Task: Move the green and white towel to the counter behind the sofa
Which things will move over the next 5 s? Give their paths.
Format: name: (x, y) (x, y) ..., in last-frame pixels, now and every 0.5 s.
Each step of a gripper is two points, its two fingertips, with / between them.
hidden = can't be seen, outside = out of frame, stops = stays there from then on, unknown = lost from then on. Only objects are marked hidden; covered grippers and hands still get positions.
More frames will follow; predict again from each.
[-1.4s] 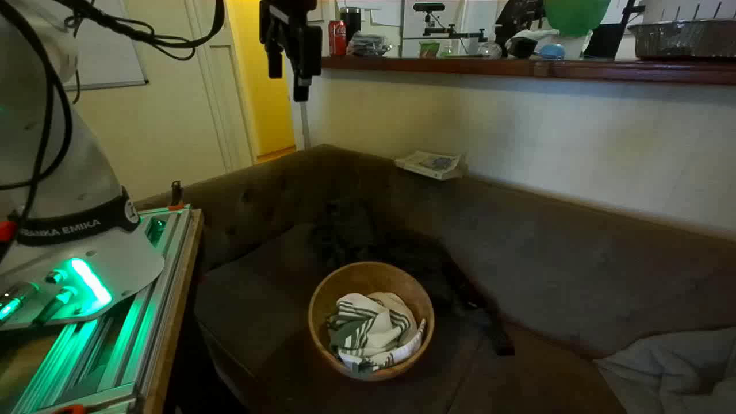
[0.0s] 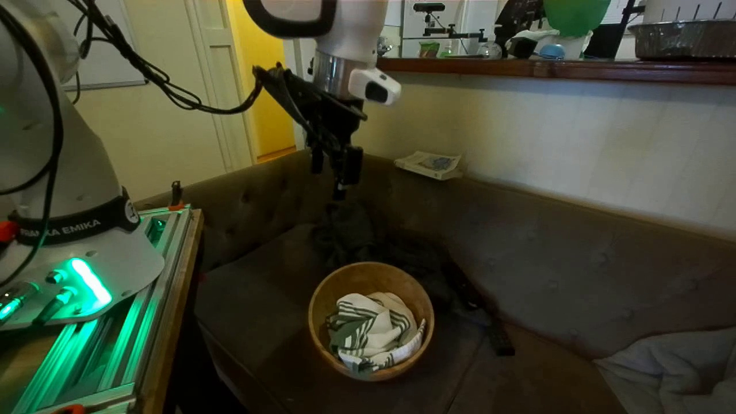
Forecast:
green and white towel: (374, 331) (374, 331) (374, 331) (374, 331) (373, 332) (373, 332) (373, 333) (370, 327) (364, 302) (372, 256) (376, 234)
gripper: (338, 199)/(317, 175) (329, 262)/(315, 230) (353, 270)/(342, 240) (362, 306)/(359, 278) (375, 326)/(374, 299) (373, 329)/(372, 303) (371, 332)/(371, 316) (369, 320)/(369, 314) (360, 282)/(358, 276) (379, 228)/(376, 222) (376, 213)/(373, 207)

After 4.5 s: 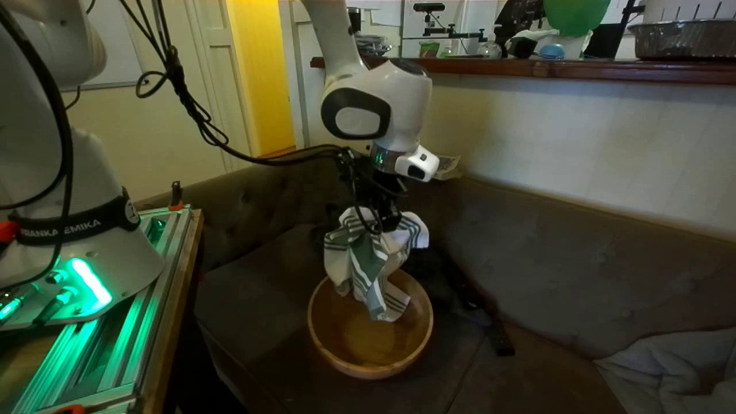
green and white towel: (373, 258) (373, 238) (422, 179) (448, 102) (475, 24) (475, 16) (471, 15) (467, 16) (461, 31) (456, 39) (456, 40)
gripper: (379, 232)/(376, 226) (376, 213)/(372, 208) (425, 150)/(419, 147) (453, 33)/(445, 34) outside outside outside outside outside (459, 17)/(452, 18) (468, 14)/(446, 17)

